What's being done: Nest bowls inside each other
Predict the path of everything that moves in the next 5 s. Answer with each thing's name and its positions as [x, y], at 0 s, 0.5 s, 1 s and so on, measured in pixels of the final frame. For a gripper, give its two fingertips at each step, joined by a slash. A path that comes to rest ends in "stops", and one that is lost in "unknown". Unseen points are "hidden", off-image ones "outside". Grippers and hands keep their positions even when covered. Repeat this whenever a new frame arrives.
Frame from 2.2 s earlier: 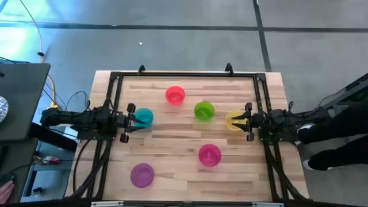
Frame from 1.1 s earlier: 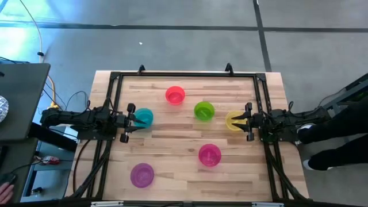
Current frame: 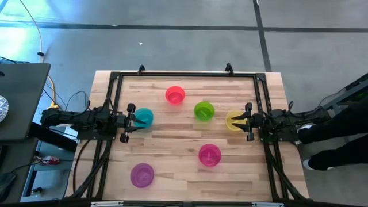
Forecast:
robot's left gripper: [146, 125]/[146, 128] [145, 124]/[144, 127] [141, 118]/[140, 121] [142, 111]/[141, 113] [143, 112]/[142, 115] [139, 107]/[137, 110] [147, 112]/[145, 117] [148, 111]/[147, 117] stops
robot's right gripper: [231, 123]/[231, 119] [231, 123]/[231, 119] [231, 123]/[231, 119] [231, 123]/[231, 119] [234, 116]/[234, 113] [242, 107]/[241, 104] [231, 113]/[231, 109] [231, 99]/[234, 97] [231, 101]/[233, 98] [220, 97]/[221, 93] [233, 83]/[236, 80]

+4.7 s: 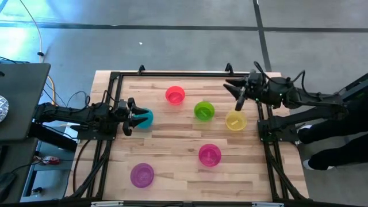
robot's right gripper: [224, 84]/[226, 80] [236, 91]/[239, 88] [240, 99]/[243, 97] [250, 103]/[254, 103] [247, 117]/[251, 117] [243, 114]/[247, 114] [241, 116]/[244, 114] [242, 113]/[245, 111] [240, 115]/[243, 113] [240, 115]/[241, 114] [239, 116]/[239, 116]

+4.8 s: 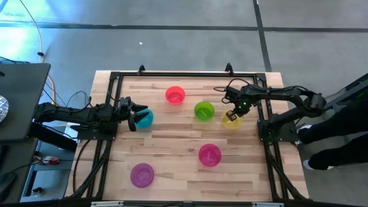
yellow bowl: [232, 120] [226, 117] [219, 112] [210, 105] [205, 108] [204, 110] stops
robot's right gripper: [239, 115]/[239, 115] [237, 115]/[237, 115] [228, 102]/[228, 102] [219, 102]/[219, 102] [213, 105]/[213, 105] [213, 106]/[213, 106] [211, 108]/[212, 108] [209, 108]/[213, 107] [206, 102]/[208, 101] [201, 104]/[202, 102] [183, 89]/[183, 86]

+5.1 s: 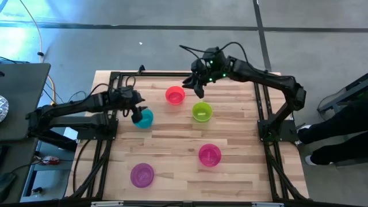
teal bowl: [143, 118] [143, 118] [143, 118] [143, 118] [143, 118] [143, 118] [143, 118] [147, 118] [152, 114] [168, 102] [182, 109]
robot's left gripper: [145, 100]/[147, 106] [145, 96]/[146, 103] [138, 90]/[138, 97] [134, 99]/[134, 105] [142, 105]/[142, 110] [146, 106]/[146, 111] [147, 108]/[147, 111] [147, 109]/[147, 109] [151, 105]/[151, 105] [164, 94]/[164, 94] [177, 102]/[177, 102]
robot's right gripper: [183, 87]/[183, 84] [186, 95]/[186, 91] [192, 95]/[191, 92] [194, 97]/[193, 93] [211, 101]/[208, 96] [235, 90]/[233, 84] [240, 89]/[238, 83] [239, 89]/[237, 83] [237, 90]/[235, 84] [233, 89]/[232, 83] [233, 89]/[232, 83]

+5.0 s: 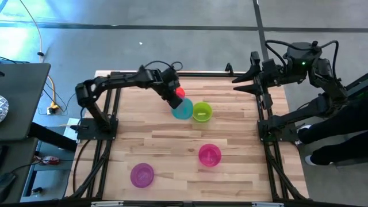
yellow bowl: [202, 112] [202, 112] [202, 112] [202, 112] [202, 112] [200, 113] [199, 116] [198, 118] stops
green bowl: [202, 112] [202, 112] [202, 112] [202, 112] [202, 112] [200, 113] [199, 116] [198, 119] stops
teal bowl: [182, 109] [198, 105] [201, 105] [202, 107] [202, 109] [200, 112] [199, 115] [197, 118] stops
robot's left gripper: [177, 102]/[177, 102] [194, 98]/[194, 98] [196, 99]/[196, 99] [196, 97]/[196, 97] [197, 102]/[197, 102] [194, 103]/[194, 103] [192, 106]/[192, 106] [193, 111]/[193, 111] [192, 111]/[193, 113] [188, 96]/[190, 102] [175, 80]/[177, 86]
robot's right gripper: [233, 89]/[232, 83] [234, 94]/[233, 89] [235, 96]/[233, 91] stops

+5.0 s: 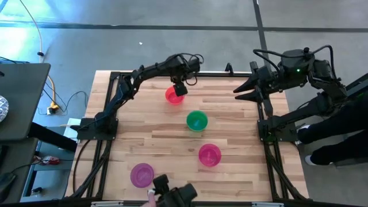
red bowl: [175, 95] [175, 95] [175, 95] [175, 95] [175, 95] [175, 96] [176, 97] [177, 98] [182, 104] [186, 110] [198, 114]
pale pink bowl: [152, 206] [139, 199] [139, 197] [142, 196] [144, 196] [146, 196] [146, 198] [147, 200] hidden hidden hidden
robot's left gripper: [175, 80]/[177, 86] [173, 77]/[174, 82] [173, 79]/[174, 83] [175, 84]/[176, 88] [176, 84]/[176, 88] [177, 87]/[177, 90] [177, 91]/[177, 93] [176, 91]/[176, 91] [178, 93]/[178, 93] [185, 103]/[185, 103] [196, 108]/[196, 108]

